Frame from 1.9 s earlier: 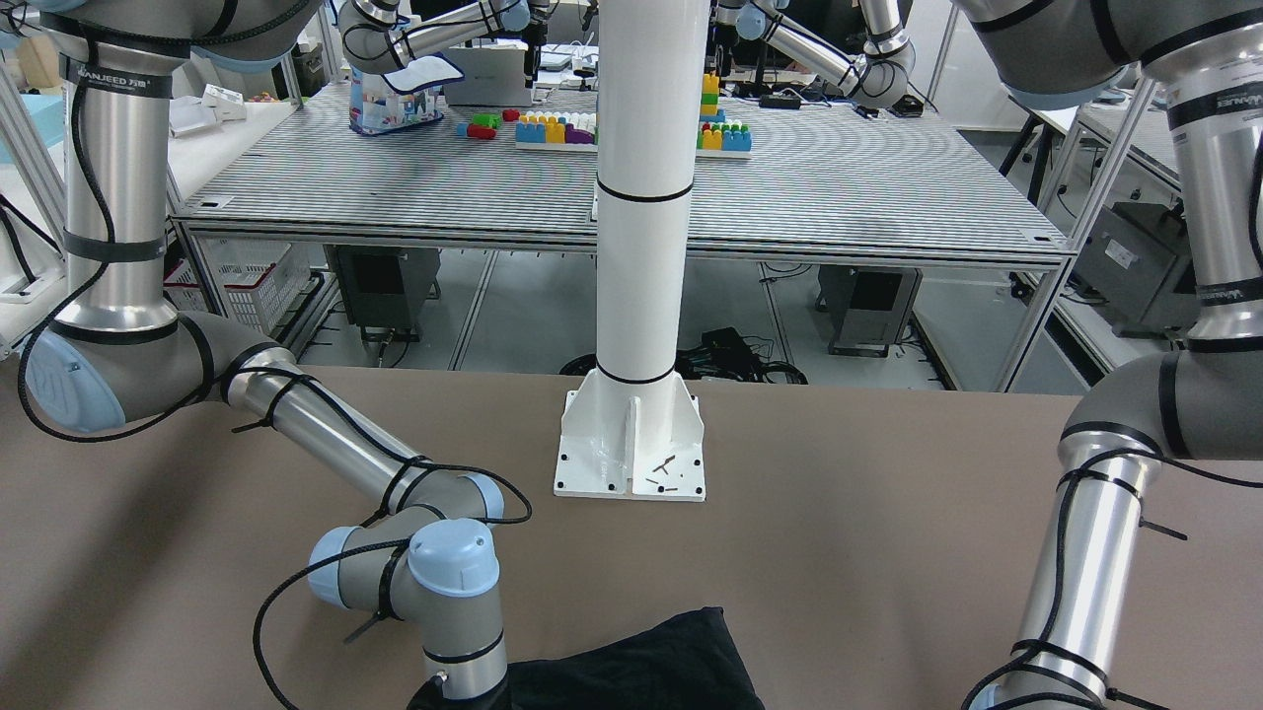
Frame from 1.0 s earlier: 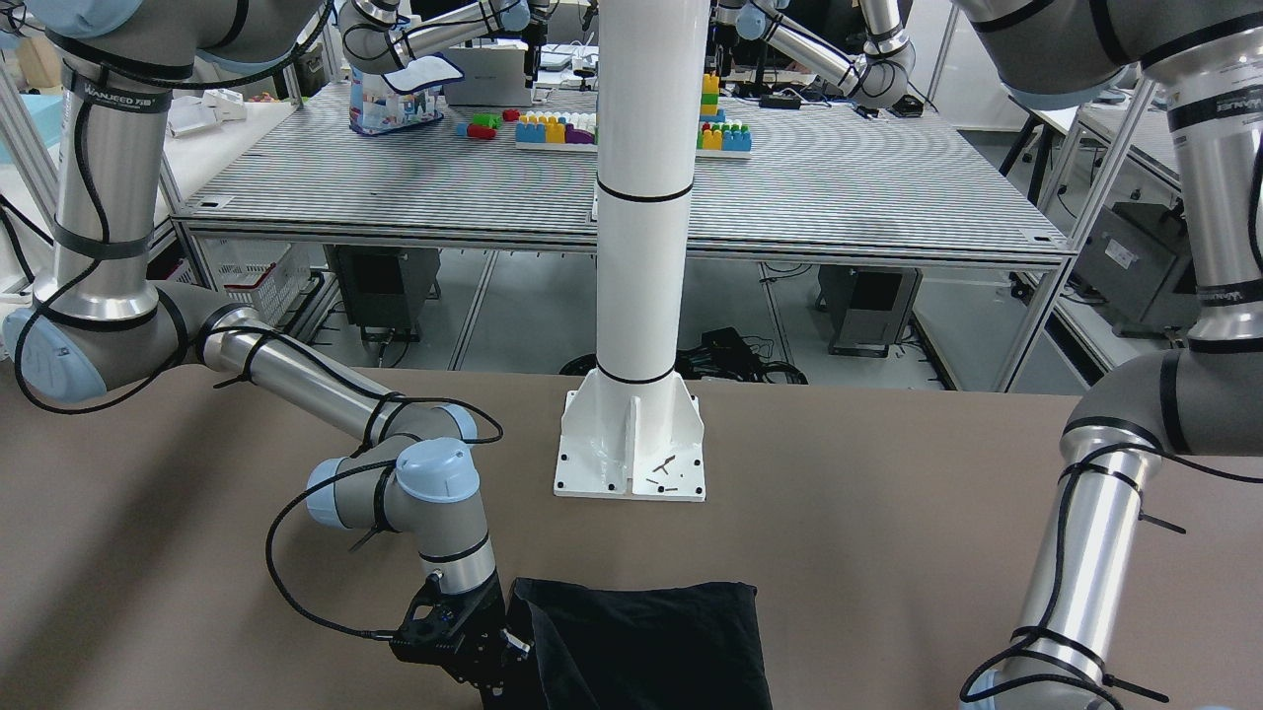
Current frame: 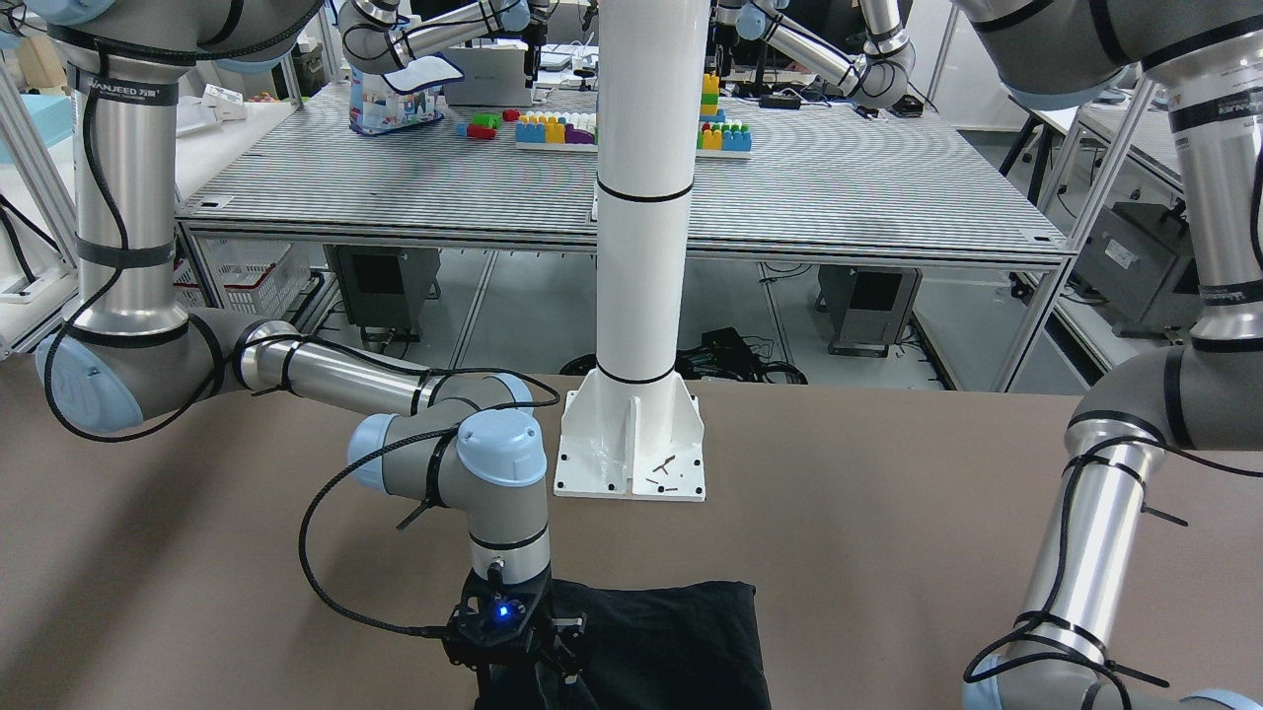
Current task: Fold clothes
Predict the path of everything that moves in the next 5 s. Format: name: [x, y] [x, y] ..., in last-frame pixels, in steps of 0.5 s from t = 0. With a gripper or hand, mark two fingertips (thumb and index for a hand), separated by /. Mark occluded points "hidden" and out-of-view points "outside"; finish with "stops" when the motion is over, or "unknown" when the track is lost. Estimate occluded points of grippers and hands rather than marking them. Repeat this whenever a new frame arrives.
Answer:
left gripper: [537, 708]/[584, 706] outside outside outside [481, 680]/[495, 676] [469, 675]/[515, 666] [456, 667]/[532, 654] [449, 649]/[526, 643] stops
right gripper: outside outside outside outside outside outside outside [778, 651]/[847, 661] [759, 624]/[823, 639] [729, 579]/[780, 601] [732, 587]/[757, 598]

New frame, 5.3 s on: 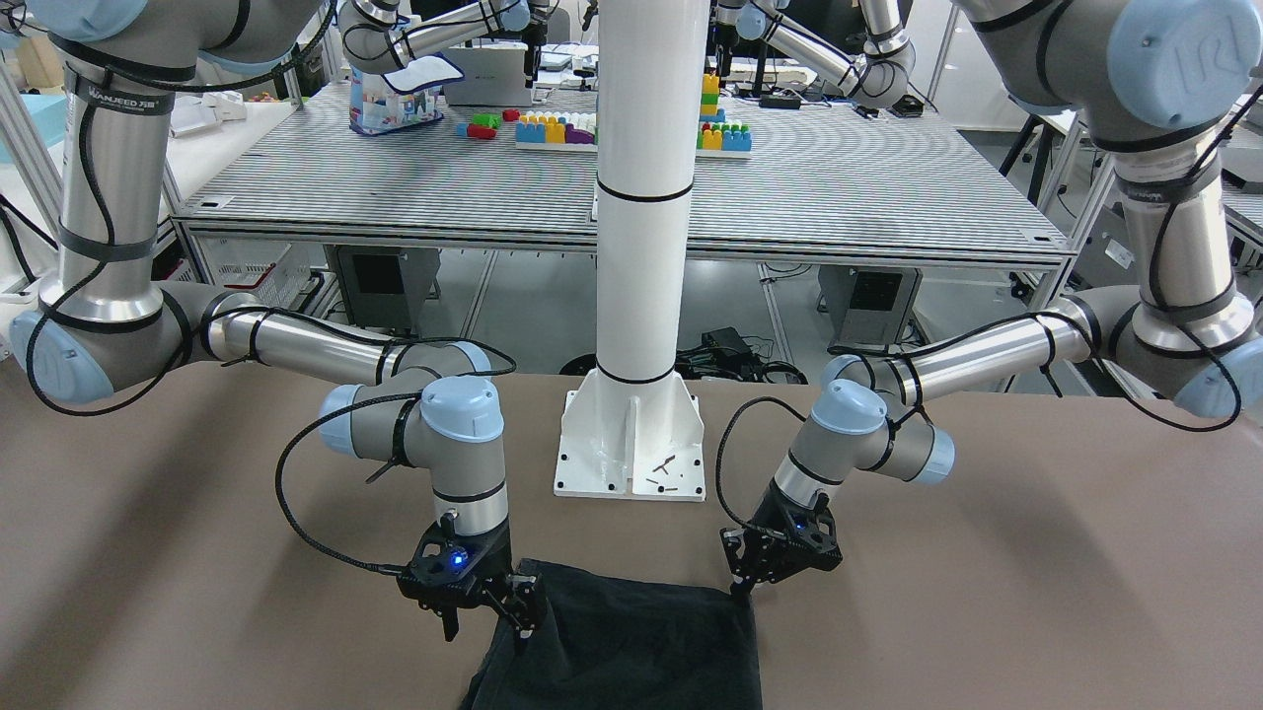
black cloth garment: [622, 649] [622, 649] [622, 649] [622, 649] [622, 649] [622, 649] [621, 648] [616, 647] [611, 644] [602, 632] [593, 620]
left gripper: [450, 639]/[525, 635] [478, 609]/[548, 607] [499, 588]/[564, 589] [504, 590]/[564, 593] [508, 591]/[564, 597] [516, 594]/[569, 603] [528, 596]/[577, 607] [540, 589]/[570, 596] [552, 581]/[564, 585] [537, 560]/[548, 564] [522, 540]/[533, 544]
right gripper: [734, 592]/[744, 596] [733, 592]/[743, 596] [732, 592]/[742, 596] [732, 592]/[742, 596] [732, 592]/[742, 596] [732, 592]/[742, 596] [731, 591]/[741, 595] [726, 588]/[735, 592] [720, 585]/[730, 589] [721, 569]/[731, 573] [722, 554]/[732, 558]
human hand: outside outside outside outside outside outside outside outside [587, 66]/[595, 72] [562, 75]/[564, 82] [538, 85]/[534, 93]

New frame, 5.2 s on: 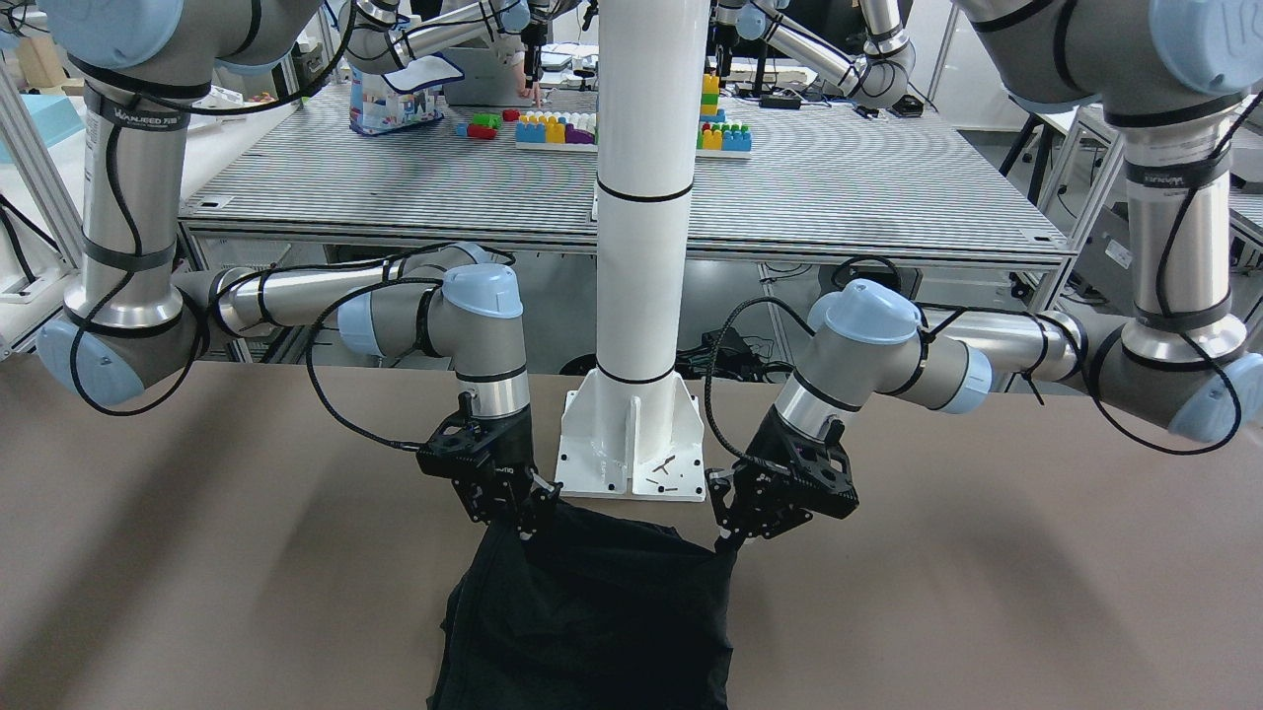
black cloth garment: [590, 615] [585, 667] [582, 702] hidden hidden hidden hidden hidden hidden hidden hidden
human hand: [529, 89]/[523, 97] [543, 93]/[537, 102] [556, 97]/[550, 107] [568, 98]/[563, 108] [579, 98]/[575, 110] [587, 99]/[583, 110] stops

